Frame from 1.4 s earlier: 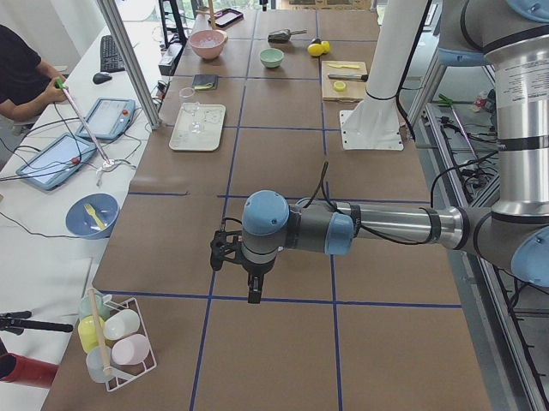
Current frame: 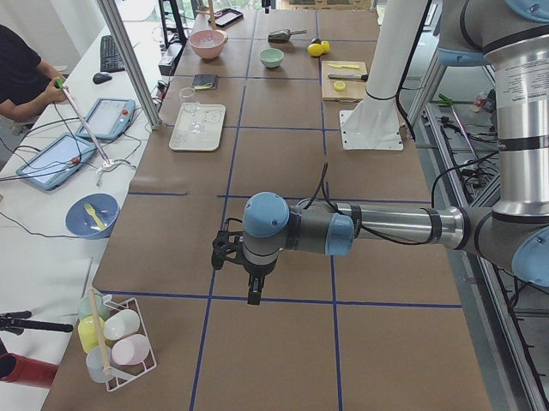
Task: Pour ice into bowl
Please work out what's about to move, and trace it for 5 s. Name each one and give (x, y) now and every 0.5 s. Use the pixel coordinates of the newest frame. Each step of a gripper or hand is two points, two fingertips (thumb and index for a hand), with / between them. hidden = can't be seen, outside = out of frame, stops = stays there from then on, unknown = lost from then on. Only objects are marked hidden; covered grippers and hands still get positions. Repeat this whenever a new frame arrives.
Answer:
green bowl: (271, 57) (271, 57) (271, 57) (271, 57) (271, 57) (271, 57) (271, 58) (270, 58) (263, 57) (268, 82) (274, 109)
robot's left gripper: (254, 298)/(259, 266) (254, 298)/(259, 266) (254, 297)/(259, 266) (252, 295)/(258, 264) (251, 293)/(257, 262) (251, 291)/(257, 260) (251, 290)/(257, 259) (250, 288)/(257, 257) (249, 283)/(256, 252) (244, 281)/(253, 251) (241, 275)/(252, 245)
robot's right gripper: (269, 14)/(266, 8) (272, 22)/(268, 16) (271, 39)/(268, 33) (271, 50)/(270, 43) (273, 55)/(273, 48) (273, 56)/(273, 50) (274, 56)/(274, 54) (272, 54)/(272, 53) (267, 54)/(268, 53) (269, 73)/(270, 72) (280, 104)/(281, 104)

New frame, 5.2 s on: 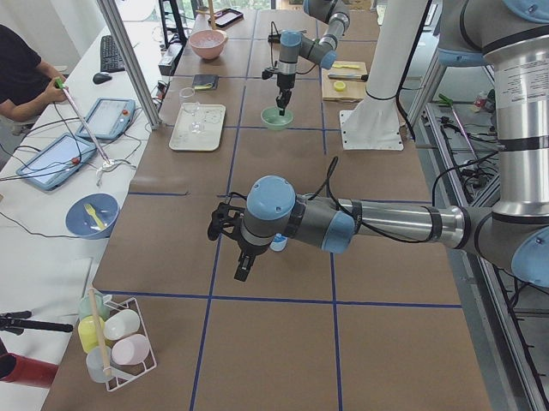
green bowl: (276, 118) (277, 128) (277, 136) stops
robot's left gripper: (241, 274)/(252, 244) (241, 273)/(252, 244) (240, 273)/(252, 244) (241, 275)/(252, 245) (246, 268)/(255, 238) (252, 251)/(260, 224) (270, 252)/(278, 225) (269, 254)/(276, 227) (271, 253)/(274, 226) (275, 246)/(277, 221) (283, 243)/(284, 220)
robot's right gripper: (283, 114)/(283, 114) (283, 129)/(283, 129) (284, 132)/(284, 132) (282, 133)/(286, 129) (270, 103)/(279, 98) (270, 79)/(277, 75) (273, 76)/(280, 72) (277, 72)/(283, 69) stops

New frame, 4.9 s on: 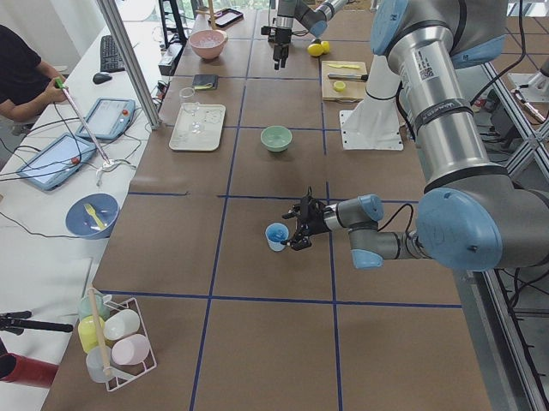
light blue cup: (277, 236) (277, 236) (277, 236) (277, 236) (277, 236) (277, 236) (277, 237) (276, 239) (275, 240) (269, 215) (265, 189)
robot's left gripper: (281, 242)/(283, 219) (289, 245)/(289, 223) (287, 240)/(289, 219) (286, 243)/(286, 222) (283, 246)/(283, 225) (281, 248)/(281, 227) (276, 252)/(275, 230) (273, 253)/(272, 232) (271, 256)/(270, 236) (264, 248)/(264, 233) (259, 196)/(261, 184)

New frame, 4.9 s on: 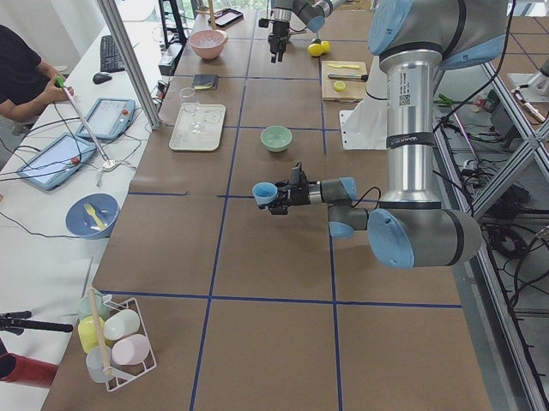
light blue cup: (265, 193) (265, 172) (266, 150) (267, 135) (270, 131) (271, 132) (272, 134) (273, 137) (272, 140) (271, 144) (271, 160)
hand on the left: (58, 76)/(72, 89) (59, 79)/(72, 91) (59, 81)/(72, 93) (61, 82)/(71, 93) (65, 81)/(71, 91) (66, 83)/(72, 92) stops
robot's left gripper: (259, 208)/(261, 195) (257, 163)/(261, 153) (256, 148)/(261, 143) (259, 140)/(264, 139) (261, 130)/(266, 138) (262, 126)/(266, 139) (266, 128)/(269, 143) (268, 127)/(271, 142) (266, 123)/(268, 138) (263, 144)/(268, 150) (264, 168)/(269, 163)

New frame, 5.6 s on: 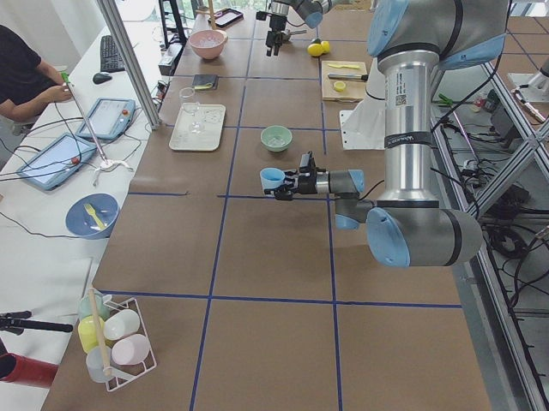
light blue cup: (272, 180) (272, 198) (272, 216) (271, 222) (269, 228) (269, 228) (269, 229) (270, 229) (271, 230) (271, 232) (272, 234)
robot's left gripper: (265, 191)/(268, 181) (265, 215)/(268, 202) (266, 229)/(268, 215) (264, 237)/(266, 222) (264, 240)/(265, 226) (264, 241)/(265, 227) (264, 242)/(266, 228) (266, 243)/(268, 226) (268, 240)/(272, 220) (277, 251)/(282, 231) (295, 256)/(303, 236)

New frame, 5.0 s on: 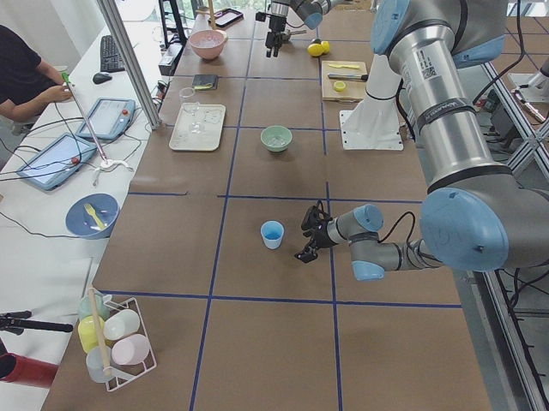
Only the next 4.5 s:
green bowl: (276, 139) (276, 139) (276, 139) (276, 139) (276, 137) (275, 134) (275, 132) (275, 106) (275, 79) (275, 54)
robot's left gripper: (296, 256)/(304, 236) (291, 267)/(304, 249) (275, 281)/(291, 262) (254, 280)/(271, 259) (253, 279)/(270, 258) (252, 278)/(269, 257) (252, 278)/(269, 257) (254, 288)/(269, 266) (239, 292)/(250, 266) (237, 283)/(243, 254)
robot's right gripper: (270, 58)/(276, 58) (270, 68)/(276, 66) (283, 95)/(288, 89) (280, 121)/(285, 113) (275, 134)/(281, 124) (278, 135)/(281, 130) (280, 128)/(281, 127) (277, 92)/(277, 91) (273, 62)/(274, 62) (277, 49)/(277, 49)

